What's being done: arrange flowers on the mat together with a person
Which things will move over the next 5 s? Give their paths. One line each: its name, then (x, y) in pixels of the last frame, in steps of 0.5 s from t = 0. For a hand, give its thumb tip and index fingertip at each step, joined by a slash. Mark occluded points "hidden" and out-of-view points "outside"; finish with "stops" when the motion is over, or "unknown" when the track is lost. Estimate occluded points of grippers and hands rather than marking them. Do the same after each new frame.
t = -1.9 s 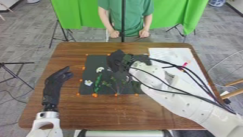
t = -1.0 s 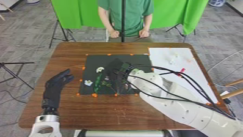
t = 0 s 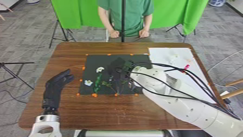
blue flower: (112, 78) (111, 83) stops
white flower: (172, 62) (172, 62) (172, 62) (172, 62) (172, 62) (172, 62) (166, 61) (153, 61) (140, 60) (121, 75) (120, 78)
right robot hand: (114, 78)/(110, 75) (113, 77)/(108, 73) (126, 58)/(119, 52) (159, 48)/(153, 39) (191, 70)/(196, 61) (190, 75)/(195, 68) (189, 74)/(193, 68) (188, 75)/(193, 69) stops
human hand on the left: (118, 33)/(117, 36) (118, 33)/(117, 36) (118, 33)/(117, 36) (119, 33)/(117, 36) (115, 33)/(113, 37) (105, 35)/(103, 40) (114, 40)/(112, 45) (126, 49)/(124, 53) (138, 58)/(137, 61) (118, 73)/(119, 76) (118, 58)/(120, 61)

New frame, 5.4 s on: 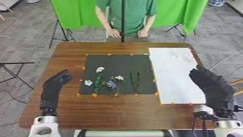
pink flower: (189, 61) (189, 61) hidden hidden hidden hidden hidden (129, 55) (131, 65) (133, 68) (134, 69)
right robot hand: (189, 75)/(193, 69) (186, 74)/(190, 63) (185, 60)/(191, 54) (185, 60)/(190, 56) (185, 59)/(189, 56) (187, 56)/(188, 53) (180, 54)/(179, 51) (139, 56)/(137, 53) (133, 66)/(130, 63) (134, 69)/(132, 66) (136, 69)/(133, 66)

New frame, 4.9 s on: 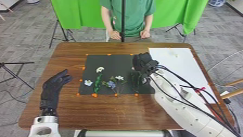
greenish-white flower: (176, 56) (176, 56) (176, 56) (176, 56) (176, 56) (176, 56) (172, 58) (149, 68) (144, 75) stops
right robot hand: (136, 69)/(133, 66) (137, 70)/(134, 67) (151, 70)/(151, 65) (165, 70)/(169, 63) (178, 75)/(185, 66) (177, 75)/(185, 67) (177, 74)/(184, 67) (178, 75)/(186, 67) (179, 75)/(186, 68) (179, 76)/(186, 69) (175, 74)/(181, 67)
human hand on the left: (119, 35)/(120, 38) (119, 35)/(120, 38) (119, 35)/(120, 38) (120, 35)/(121, 38) (120, 35)/(121, 38) (145, 34)/(145, 37) (169, 56)/(172, 58) (147, 65)/(150, 68) (143, 64)/(148, 73) (143, 20)/(146, 23) (120, 29)/(119, 32)

